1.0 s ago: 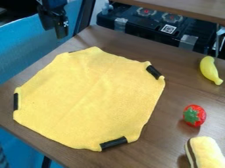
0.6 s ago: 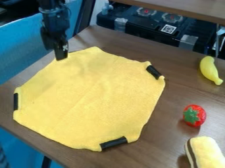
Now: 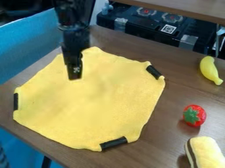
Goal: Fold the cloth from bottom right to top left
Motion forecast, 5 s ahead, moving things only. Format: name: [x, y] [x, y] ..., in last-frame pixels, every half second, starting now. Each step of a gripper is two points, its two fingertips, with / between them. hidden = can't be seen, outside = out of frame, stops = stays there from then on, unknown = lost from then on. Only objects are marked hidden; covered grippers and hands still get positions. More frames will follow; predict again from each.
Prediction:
yellow cloth with black taped corners: [90, 99] [90, 99] [90, 99] [90, 99] [90, 99] [89, 98] [87, 99] [87, 97] [88, 96] [85, 88] [82, 78]
black robot gripper: [75, 79]/[70, 64] [81, 109]/[81, 92] [94, 133]/[95, 115] [107, 150]/[108, 132] [113, 155]/[113, 137] [113, 157]/[112, 140] [103, 156]/[103, 141] [100, 125]/[99, 115] [97, 94]/[95, 90] [88, 69]/[86, 66] [85, 57]/[83, 54]

